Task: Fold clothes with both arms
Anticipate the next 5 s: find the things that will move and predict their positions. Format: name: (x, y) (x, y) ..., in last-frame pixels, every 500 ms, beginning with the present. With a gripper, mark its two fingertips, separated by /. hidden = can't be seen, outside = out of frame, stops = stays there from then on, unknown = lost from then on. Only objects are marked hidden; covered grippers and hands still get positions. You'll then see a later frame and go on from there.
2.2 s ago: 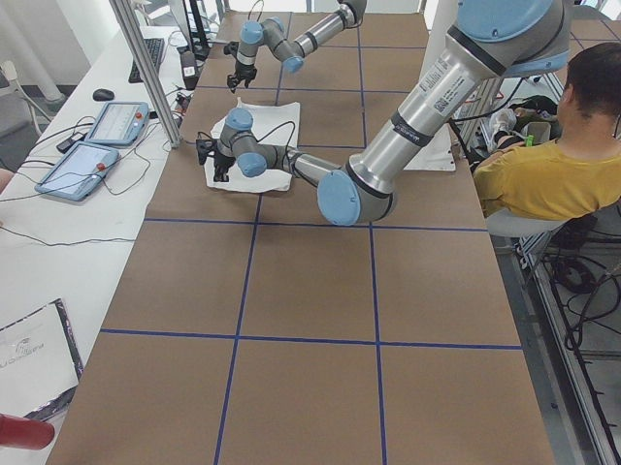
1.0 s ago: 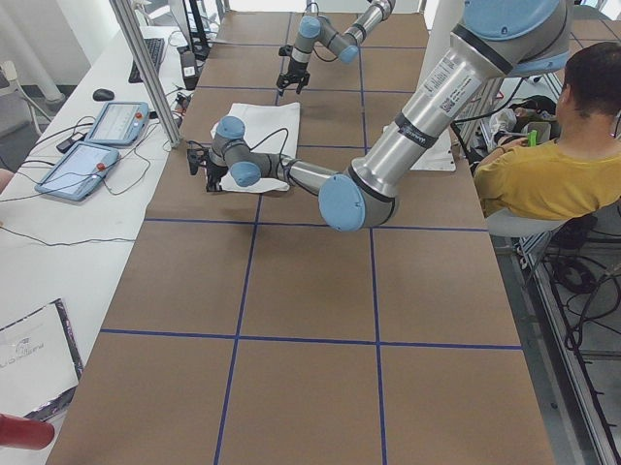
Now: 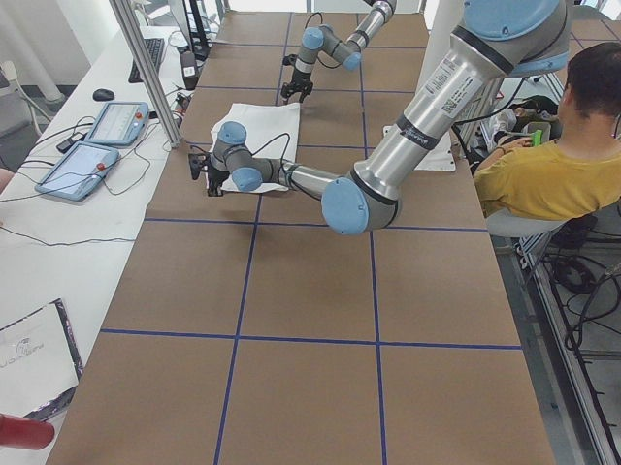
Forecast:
white cloth: (256, 147) (256, 147) (269, 141) (283, 133) (298, 127) (314, 125) (331, 124) stops
robot's left gripper: (211, 195)/(211, 192) (211, 195)/(211, 192) (211, 195)/(211, 192) (214, 189)/(213, 185) (238, 175)/(237, 170) (271, 160)/(269, 152) (305, 160)/(300, 150) (322, 166)/(316, 155) (322, 166)/(317, 157) (317, 163)/(317, 162) (311, 163)/(310, 163)
robot's right gripper: (286, 105)/(300, 103) (288, 106)/(298, 104) (296, 104)/(296, 104) (313, 89)/(313, 89) (355, 90)/(355, 90) (391, 95)/(391, 95) (399, 97)/(400, 96) stops

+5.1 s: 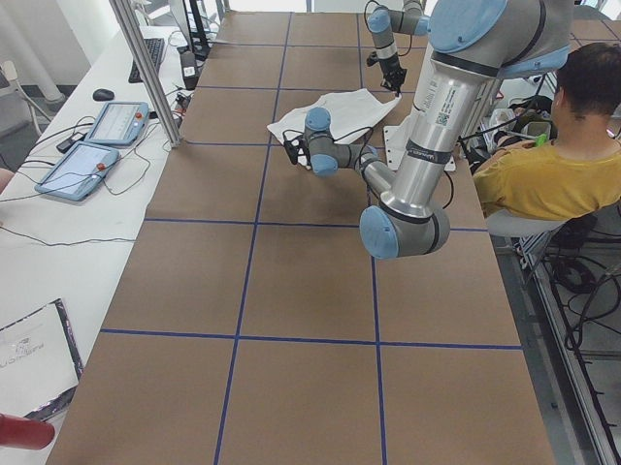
white cloth: (335, 125) (325, 127) (309, 135) (296, 140) stops
robot's left gripper: (308, 164)/(308, 163) (286, 160)/(285, 160) (252, 162)/(252, 162) (235, 166)/(235, 166) (227, 166)/(226, 161) (230, 163)/(228, 157) (238, 161)/(236, 155) stops
robot's right gripper: (399, 97)/(399, 96) (392, 100)/(399, 96) (370, 97)/(387, 89) (345, 99)/(363, 94) (340, 107)/(358, 104) (340, 115)/(357, 113) (338, 120)/(356, 119) (338, 122)/(356, 121) (339, 123)/(355, 122) (341, 124)/(353, 123) (346, 125)/(348, 125)

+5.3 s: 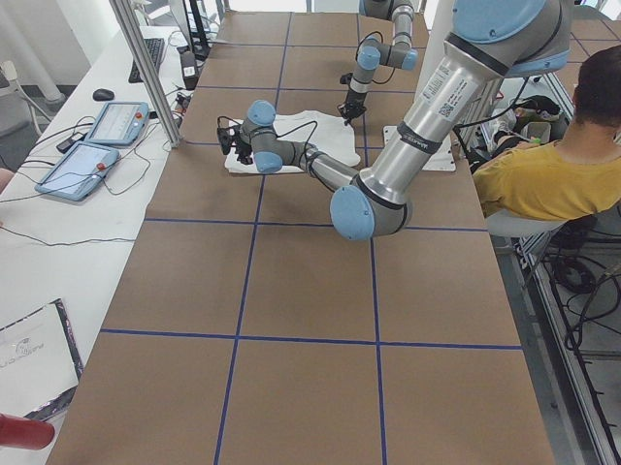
robot's left gripper: (239, 160)/(238, 153) (243, 157)/(242, 151) (276, 152)/(273, 145) (331, 160)/(326, 153) (351, 163)/(345, 155) (358, 162)/(352, 154) (360, 165)/(354, 157) (361, 166)/(355, 159) (359, 164)/(356, 161) (359, 161)/(358, 161) (363, 151)/(363, 151)
robot's right gripper: (347, 125)/(348, 124) (347, 121)/(348, 121) (349, 120)/(350, 120) (349, 120)/(350, 120) (349, 120)/(350, 120) (349, 120)/(350, 120) (349, 120)/(350, 120) (349, 119)/(350, 119) (349, 119)/(350, 119) (349, 118)/(350, 118) (354, 113)/(355, 112)

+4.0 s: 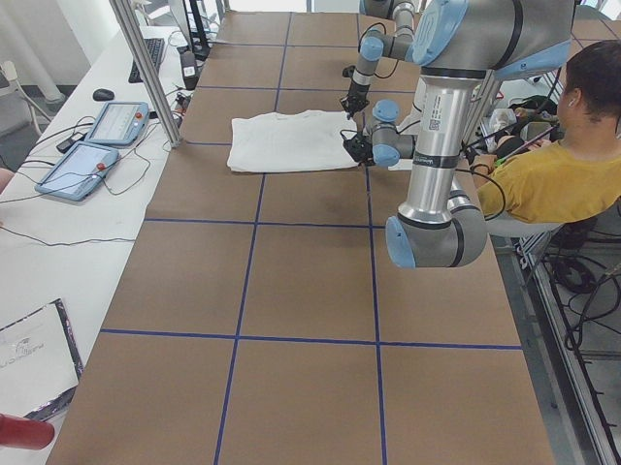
white cloth: (292, 142) (296, 141) (301, 139) (305, 137) (303, 136) (294, 138) (289, 139) (286, 139) stops
robot's left gripper: (360, 165)/(356, 160) (359, 162)/(358, 161) (362, 152)/(362, 152) (368, 137)/(368, 137) (357, 131)/(357, 131) (314, 129)/(314, 129) (283, 137)/(282, 137) (267, 144)/(267, 144) (263, 151)/(262, 150) (241, 164)/(237, 155) (230, 171)/(227, 161)
robot's right gripper: (349, 119)/(350, 119) (349, 118)/(350, 118) (353, 113)/(355, 113) (361, 100)/(363, 100) (344, 89)/(345, 89) (316, 88)/(317, 88) (290, 94)/(291, 94) (268, 104)/(270, 104) (260, 110)/(261, 109) (248, 107)/(263, 105) (241, 90)/(258, 86)

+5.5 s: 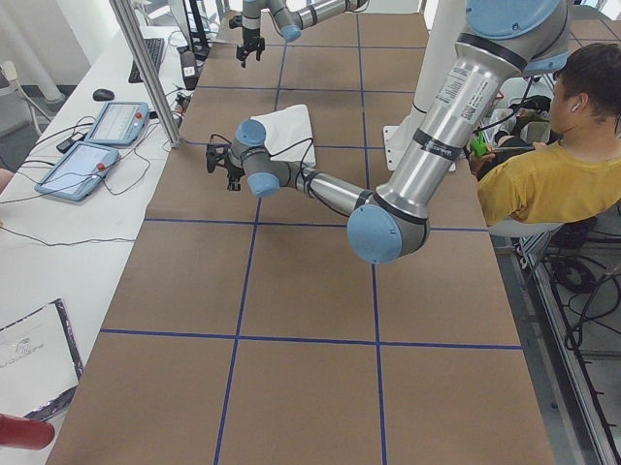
robot's left gripper: (230, 192)/(231, 180) (218, 233)/(225, 222) (198, 289)/(215, 266) (194, 297)/(216, 267) (207, 298)/(226, 267) (214, 305)/(232, 275) (227, 313)/(243, 282) (237, 314)/(252, 282) stops
robot's right gripper: (246, 64)/(259, 57) (261, 34)/(267, 27) (281, 14)/(281, 7) (294, 9)/(292, 2) (299, 10)/(297, 2) (303, 11)/(302, 3) (312, 10)/(311, 3) (315, 11)/(313, 4) stops

